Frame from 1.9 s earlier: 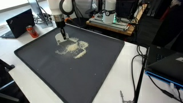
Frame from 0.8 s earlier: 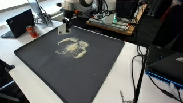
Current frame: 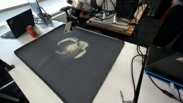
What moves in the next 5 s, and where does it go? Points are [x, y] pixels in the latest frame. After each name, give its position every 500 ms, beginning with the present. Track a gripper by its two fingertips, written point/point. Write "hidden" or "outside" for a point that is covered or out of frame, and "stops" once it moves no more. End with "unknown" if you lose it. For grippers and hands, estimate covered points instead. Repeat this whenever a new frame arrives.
white plastic scraper: [68, 27] [70, 28] [67, 25] [64, 23] [69, 18] [74, 13] [79, 9] [85, 10] [96, 16] [101, 26] [103, 36]
gripper: [70, 30]/[70, 30] [72, 30]/[72, 30] [69, 28]/[69, 28] [66, 25]/[66, 25] [65, 14]/[65, 14] [77, 12]/[77, 12] [80, 13]/[80, 13] [85, 13]/[86, 14] [95, 17]/[95, 17] [98, 27]/[99, 27] [100, 35]/[100, 35]

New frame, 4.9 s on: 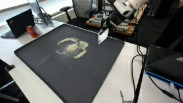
white plastic scraper: [103, 36] [105, 38] [107, 41] [108, 42] [108, 42] [108, 42] [106, 43] [102, 40] [97, 38] [90, 35] [80, 31]
gripper: [100, 34]/[100, 35] [100, 36]/[100, 37] [103, 38]/[103, 38] [105, 40]/[105, 40] [105, 39]/[105, 39] [105, 40]/[106, 40] [103, 41]/[103, 41] [101, 42]/[102, 42] [99, 37]/[99, 37] [90, 32]/[90, 32] [82, 31]/[83, 31]

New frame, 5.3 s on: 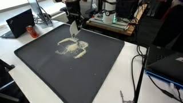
white plastic scraper: [75, 29] [73, 27] [72, 26] [68, 23] [65, 20] [68, 19] [66, 19] [64, 19] [63, 20] [63, 24] [63, 27]
gripper: [78, 30]/[79, 30] [76, 28]/[76, 28] [76, 27]/[76, 27] [71, 25]/[72, 25] [68, 21]/[68, 22] [71, 21]/[71, 21] [71, 21]/[71, 21] [67, 21]/[67, 21] [66, 21]/[66, 22] [69, 26]/[69, 26] [68, 30]/[68, 30]

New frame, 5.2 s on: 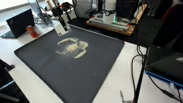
white plastic scraper: [63, 29] [61, 29] [61, 29] [61, 28] [62, 28] [63, 28] [63, 28] [61, 29] [59, 30] [57, 32] [55, 28]
gripper: [67, 31]/[67, 31] [64, 31]/[64, 31] [64, 31]/[64, 31] [66, 30]/[66, 30] [65, 29]/[65, 29] [68, 29]/[68, 29] [68, 30]/[68, 30] [64, 31]/[64, 30] [62, 34]/[62, 33] [60, 34]/[60, 34] [58, 31]/[57, 30]

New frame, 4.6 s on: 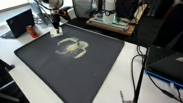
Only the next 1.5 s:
white plastic scraper: [56, 32] [55, 27] [58, 20] [60, 15]
gripper: [59, 34]/[59, 34] [58, 29]/[58, 29] [61, 23]/[61, 23] [64, 18]/[64, 18]

